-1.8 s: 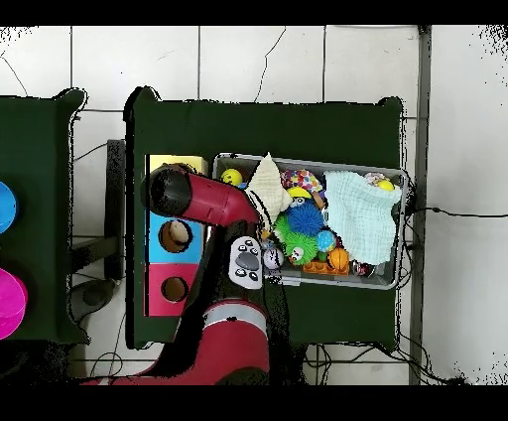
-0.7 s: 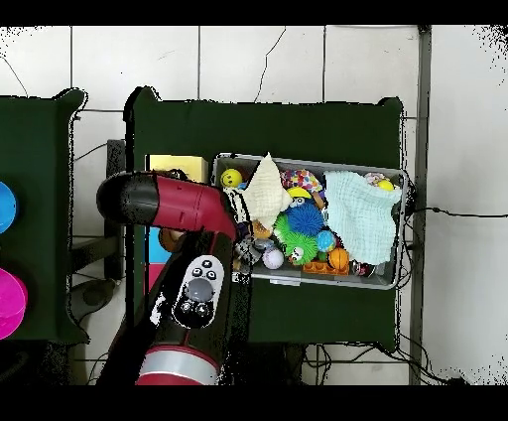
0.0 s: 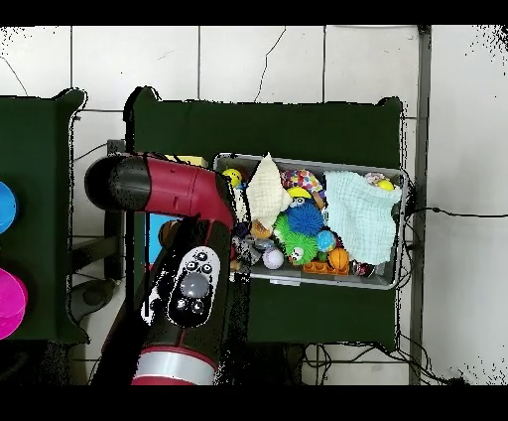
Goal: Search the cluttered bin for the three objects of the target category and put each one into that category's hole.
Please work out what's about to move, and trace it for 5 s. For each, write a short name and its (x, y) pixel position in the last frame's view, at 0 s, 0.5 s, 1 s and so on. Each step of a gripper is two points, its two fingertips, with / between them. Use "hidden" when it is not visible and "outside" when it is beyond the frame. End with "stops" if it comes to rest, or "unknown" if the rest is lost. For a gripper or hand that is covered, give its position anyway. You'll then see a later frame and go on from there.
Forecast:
gripper: (174, 163)/(174, 163) (177, 166)/(177, 166) (173, 171)/(173, 171) (170, 183)/(170, 183) (165, 182)/(165, 182) (176, 173)/(176, 173) (205, 159)/(205, 159) (229, 148)/(229, 148) (231, 149)/(231, 149) (202, 149)/(202, 149) (181, 153)/(181, 153)

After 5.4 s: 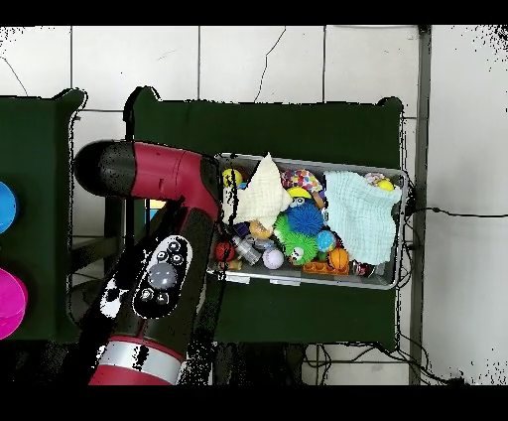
gripper: (180, 160)/(180, 160) (179, 175)/(179, 175) (169, 224)/(169, 224) (175, 222)/(175, 222) (175, 220)/(175, 220) (174, 219)/(174, 219) (171, 202)/(171, 202) (176, 178)/(176, 178) (186, 160)/(186, 160) (184, 158)/(184, 158) (175, 181)/(175, 181)

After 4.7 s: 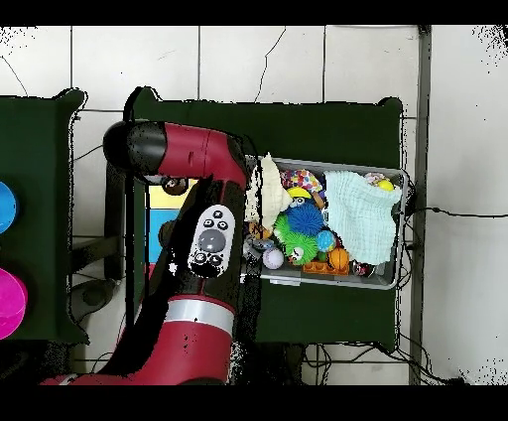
multicolored dotted beanbag: (178, 176) (176, 183) (175, 186) (177, 187) (179, 188) (178, 189) hidden hidden hidden hidden hidden
gripper: (183, 160)/(183, 160) (174, 185)/(174, 185) (174, 189)/(174, 189) (179, 188)/(179, 188) (182, 187)/(182, 187) (183, 188)/(183, 188) (186, 192)/(186, 192) (184, 193)/(184, 193) (188, 185)/(188, 185) (187, 184)/(187, 184) (180, 180)/(180, 180)

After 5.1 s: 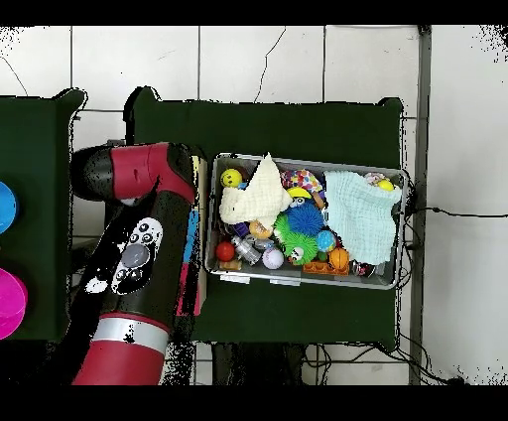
gripper: (180, 179)/(180, 179) (181, 178)/(181, 178) (181, 179)/(181, 179) (180, 179)/(180, 179) (179, 179)/(181, 180) (174, 177)/(183, 183) (174, 177)/(183, 183) (172, 176)/(182, 183) (159, 159)/(173, 168) (152, 147)/(166, 157) (158, 148)/(163, 150)

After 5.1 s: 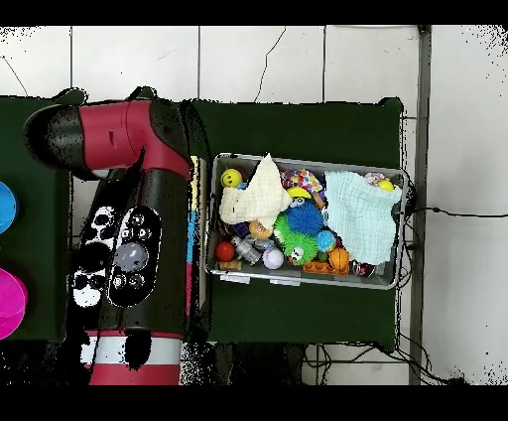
gripper: (161, 148)/(161, 148) (162, 148)/(162, 148) (167, 150)/(167, 150) (172, 156)/(172, 156) (176, 164)/(176, 164) (175, 202)/(175, 202) (180, 175)/(180, 175) (176, 123)/(176, 123) (177, 138)/(177, 138) (173, 130)/(173, 130) (168, 112)/(168, 112)

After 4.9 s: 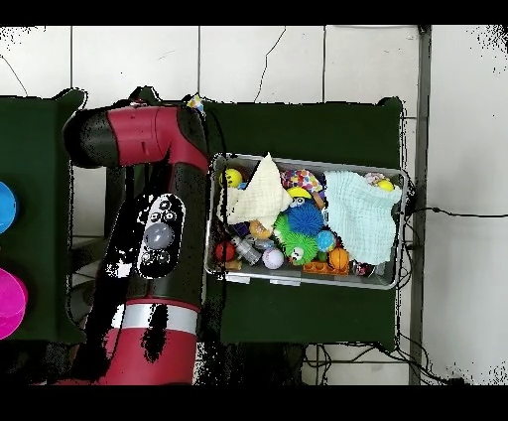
gripper: (169, 113)/(169, 113) (161, 100)/(177, 108) (169, 93)/(185, 101) (189, 89)/(204, 97) (196, 120)/(210, 127) (187, 132)/(201, 139) (182, 122)/(196, 129) (182, 109)/(196, 116) (188, 109)/(202, 116) (190, 121)/(203, 127) (190, 134)/(193, 136)

